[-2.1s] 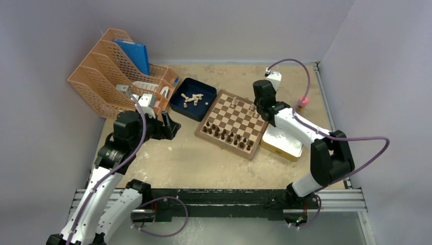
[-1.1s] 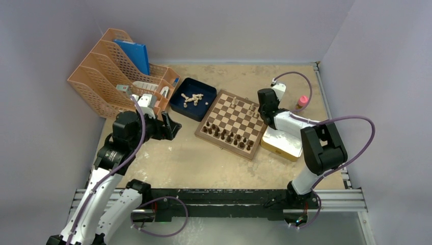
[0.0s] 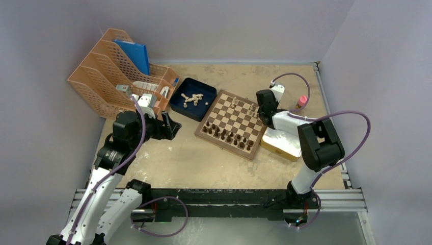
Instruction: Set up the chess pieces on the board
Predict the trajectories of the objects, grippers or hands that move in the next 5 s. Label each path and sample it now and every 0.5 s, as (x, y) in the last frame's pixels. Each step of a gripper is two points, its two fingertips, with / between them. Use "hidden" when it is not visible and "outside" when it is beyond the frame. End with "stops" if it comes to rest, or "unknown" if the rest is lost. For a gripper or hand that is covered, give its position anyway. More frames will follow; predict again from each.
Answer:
robot's right gripper: (265, 108)/(268, 109) (265, 102)/(269, 103) (250, 83)/(254, 84) (208, 89)/(211, 88) (197, 91)/(200, 90) (197, 96)/(201, 95) (199, 96)/(202, 95) (200, 96)/(201, 95) (200, 87)/(202, 87) (215, 97)/(216, 96) (241, 111)/(242, 111)

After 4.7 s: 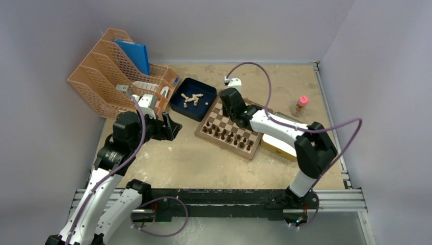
robot's right gripper: (226, 106)/(228, 106) (255, 113)/(256, 114) (261, 115)/(263, 115) (262, 115)/(264, 115) (262, 116)/(263, 116) (262, 115)/(264, 115) (261, 116)/(264, 117) (260, 113)/(265, 114) (258, 99)/(263, 101) (233, 90)/(239, 91) (211, 88)/(216, 87)

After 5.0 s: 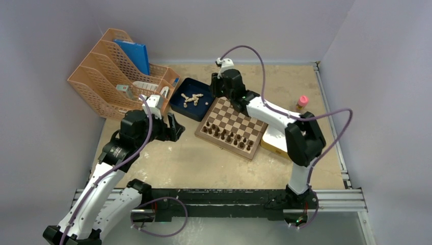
light wooden chess piece: (184, 96) (184, 96) (184, 96) (184, 96) (185, 96) (188, 96) (191, 95) (193, 85) (197, 102) (197, 115) (197, 119)
robot's left gripper: (168, 124)/(184, 127) (168, 124)/(184, 127) (167, 124)/(183, 127) (167, 123)/(183, 127) (166, 123)/(182, 126) (166, 123)/(182, 126) (165, 123)/(182, 126) (164, 122)/(180, 125) (175, 110)/(186, 125) (185, 108)/(187, 125) (194, 112)/(192, 127)
robot's right gripper: (210, 87)/(215, 86) (191, 87)/(195, 85) (193, 92)/(198, 91) (191, 93)/(198, 91) (192, 97)/(197, 93) (194, 98)/(198, 96) (197, 98)/(199, 97) (195, 90)/(197, 89) (200, 107)/(202, 106) (201, 122)/(203, 121) (200, 124)/(201, 122)

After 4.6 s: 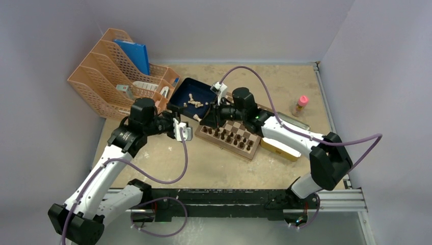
light wooden chess piece: (197, 118) (197, 120) (198, 122) (199, 121) (202, 117) (203, 118) (210, 112) (221, 99) hidden hidden hidden
robot's left gripper: (188, 108)/(188, 125) (196, 113)/(194, 128) (197, 117)/(196, 126) (198, 117)/(198, 121) (200, 117)/(202, 120) (202, 117)/(204, 120) (201, 115)/(205, 121) (190, 112)/(203, 123) (178, 112)/(195, 119) (177, 119)/(194, 126) (174, 120)/(192, 127)
robot's right gripper: (201, 122)/(202, 121) (199, 124)/(201, 123) (199, 125)/(200, 124) (199, 122)/(202, 120) (204, 109)/(208, 105) (204, 114)/(206, 111) (205, 114)/(206, 112) (222, 95)/(225, 95) (246, 90)/(248, 91) (242, 96)/(245, 96) (242, 97)/(244, 97)

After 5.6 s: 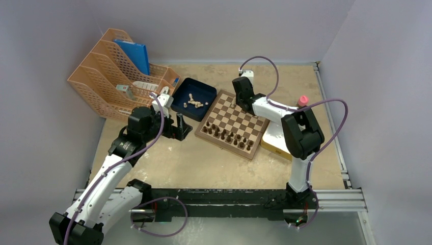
robot's left gripper: (174, 120)/(192, 127) (174, 120)/(192, 127) (174, 120)/(192, 127) (175, 120)/(192, 127) (174, 117)/(191, 120) (178, 85)/(187, 85) (184, 95)/(192, 95) (187, 97)/(193, 97) stops
robot's right gripper: (242, 98)/(244, 98) (241, 99)/(244, 99) (241, 99)/(244, 99) (239, 99)/(244, 99) (242, 91)/(249, 91) (242, 88)/(248, 88) stops

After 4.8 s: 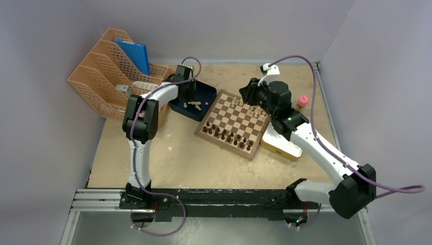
light wooden chess piece: (191, 103) (189, 102) (192, 98) (197, 90) (203, 104) (206, 113) (207, 114) (207, 115) hidden hidden hidden
robot's left gripper: (189, 99)/(195, 99) (187, 99)/(191, 99) (192, 99)/(194, 100) (195, 84)/(197, 85) (209, 109)/(209, 111) (210, 111)/(211, 114) (210, 111)/(211, 114) (209, 105)/(212, 119) (198, 110)/(207, 126) (184, 124)/(199, 132) (177, 124)/(194, 131)
robot's right gripper: (240, 89)/(245, 89) (241, 89)/(246, 88) (241, 89)/(246, 89) (237, 91)/(242, 90) (216, 103)/(220, 101) (210, 108)/(215, 106) (209, 111)/(213, 109) (212, 108)/(214, 108) (233, 91)/(236, 91) (247, 93)/(249, 93) (245, 100)/(247, 100)

